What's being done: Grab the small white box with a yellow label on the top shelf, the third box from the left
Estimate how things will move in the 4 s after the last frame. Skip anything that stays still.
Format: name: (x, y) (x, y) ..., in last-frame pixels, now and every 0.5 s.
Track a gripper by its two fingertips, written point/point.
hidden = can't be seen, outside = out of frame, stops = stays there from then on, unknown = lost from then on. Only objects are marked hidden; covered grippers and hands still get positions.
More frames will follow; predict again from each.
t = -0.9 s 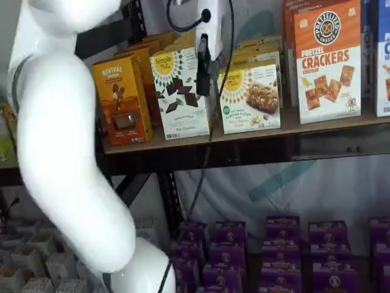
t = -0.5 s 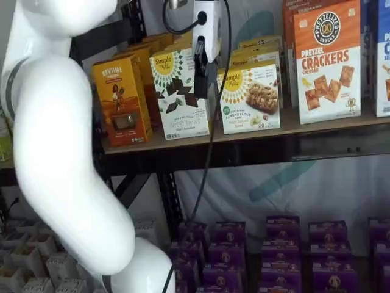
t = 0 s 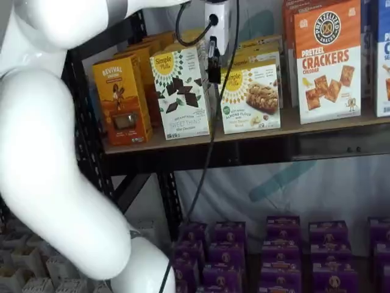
gripper: (213, 82)/(221, 54) (232, 83)/(237, 59) (233, 88)/(238, 70) (234, 94)/(238, 78) (234, 97)/(238, 84) (235, 98)/(238, 86) (235, 96)/(237, 88) (235, 95)/(237, 89) (229, 95)/(231, 90)

